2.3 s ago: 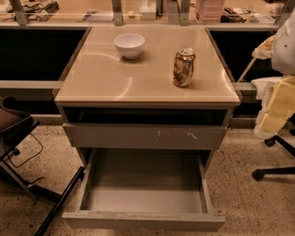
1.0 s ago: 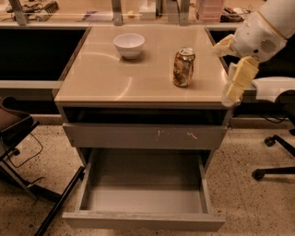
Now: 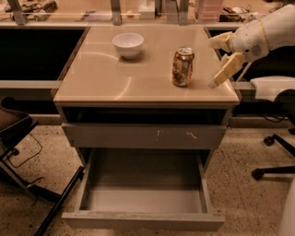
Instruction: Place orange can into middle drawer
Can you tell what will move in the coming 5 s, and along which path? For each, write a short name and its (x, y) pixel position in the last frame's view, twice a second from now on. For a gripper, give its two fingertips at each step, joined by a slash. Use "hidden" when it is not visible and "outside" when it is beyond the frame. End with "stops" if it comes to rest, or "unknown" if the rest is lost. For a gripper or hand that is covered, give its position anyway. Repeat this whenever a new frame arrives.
orange can: (184, 67) (184, 67) (184, 67) (184, 67) (184, 67) (179, 69) (177, 69) (176, 73) (176, 74) (183, 72) (207, 74)
robot gripper: (212, 85)/(209, 42) (202, 79)/(204, 43) (196, 74)/(201, 42) (192, 71)/(198, 41) (188, 80)/(189, 49) (184, 87)/(182, 58) (178, 88)/(178, 62) (173, 84)/(174, 67) (173, 82)/(173, 69) (181, 81)/(180, 67) (206, 85)/(204, 69)

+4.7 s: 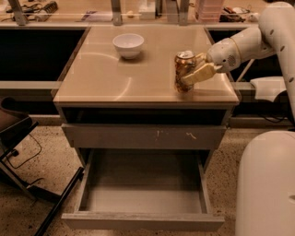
orange can: (185, 72) (212, 77) (228, 83) (233, 86) (239, 88) (252, 102) (258, 115) (247, 131) (219, 153) (191, 176) (187, 175)
robot gripper: (183, 81)/(182, 66) (211, 88)/(209, 71) (226, 95)/(224, 77) (231, 100)/(230, 79) (236, 104)/(236, 81) (249, 121)/(250, 93) (254, 135)/(256, 105) (239, 149)/(245, 121) (209, 169)/(218, 143) (184, 189)/(190, 167) (179, 187)/(186, 166)

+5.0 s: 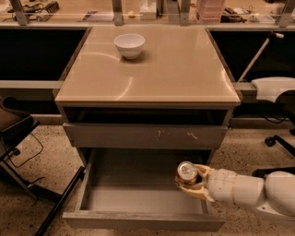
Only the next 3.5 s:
orange can: (187, 175) (174, 175) (172, 175) (170, 176) (167, 181) stops
robot gripper: (179, 187)/(186, 166) (169, 185)/(174, 168) (167, 185)/(172, 168) (165, 187)/(171, 170) (163, 192)/(168, 177) stops

